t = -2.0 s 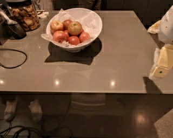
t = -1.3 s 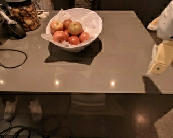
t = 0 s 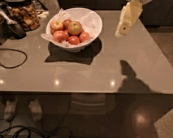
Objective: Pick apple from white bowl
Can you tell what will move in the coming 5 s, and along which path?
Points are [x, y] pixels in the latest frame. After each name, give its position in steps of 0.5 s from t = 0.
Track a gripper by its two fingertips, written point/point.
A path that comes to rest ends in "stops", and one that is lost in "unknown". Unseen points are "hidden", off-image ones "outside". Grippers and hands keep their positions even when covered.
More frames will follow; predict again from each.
robot gripper with yellow fingers: [118, 36]/[126, 1] [110, 37]/[116, 4] [105, 35]/[111, 4] [101, 32]/[107, 4] [94, 28]/[102, 2] [88, 26]/[96, 4] [81, 27]/[89, 6] [77, 27]/[84, 8] [77, 28]/[84, 10] [78, 29]/[84, 12] [77, 31]/[83, 14]

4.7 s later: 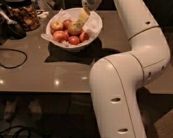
robot gripper with yellow fingers: [78, 30]/[84, 13] [77, 32]/[83, 14] [76, 34]/[82, 16] [75, 35]/[80, 18] [74, 37]/[79, 20] [75, 37]/[79, 21] [75, 37]/[79, 21] [76, 36]/[78, 24] [76, 36]/[78, 24] [75, 34]/[77, 23] [73, 33]/[76, 23]

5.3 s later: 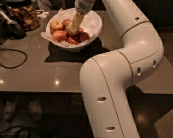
yellow-red apple: [73, 28] [75, 28] [83, 25] [88, 26] stops
robot gripper with yellow fingers: [73, 32]/[76, 22] [75, 30]/[78, 21] [80, 25]/[85, 19] [86, 20]/[88, 18] [88, 20]/[89, 18] [87, 21]/[89, 18] [84, 24]/[91, 16] [81, 26]/[93, 14] [81, 26]/[94, 14] [80, 26]/[95, 14] [81, 26]/[96, 14]

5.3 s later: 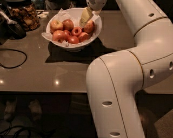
robot gripper with yellow fingers: [82, 27]/[96, 15] [80, 28]/[95, 16] [79, 29]/[94, 17] [79, 31]/[93, 19] [81, 31]/[94, 20] [82, 32]/[94, 21] [83, 31]/[94, 22] [84, 30]/[93, 23] [84, 30]/[93, 22] [83, 29]/[92, 22] [82, 27]/[90, 20]

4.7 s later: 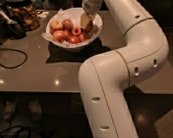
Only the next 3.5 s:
yellow-red apple: [87, 26] [85, 24] [84, 24] [80, 22] [77, 20] [74, 17] [71, 14] [68, 11]
robot gripper with yellow fingers: [83, 29]/[92, 21] [81, 27]/[90, 20] [80, 26]/[89, 19] [76, 24]/[84, 17] [74, 21]/[81, 15] [72, 19]/[78, 13] [69, 16]/[74, 10] [67, 13]/[72, 7]

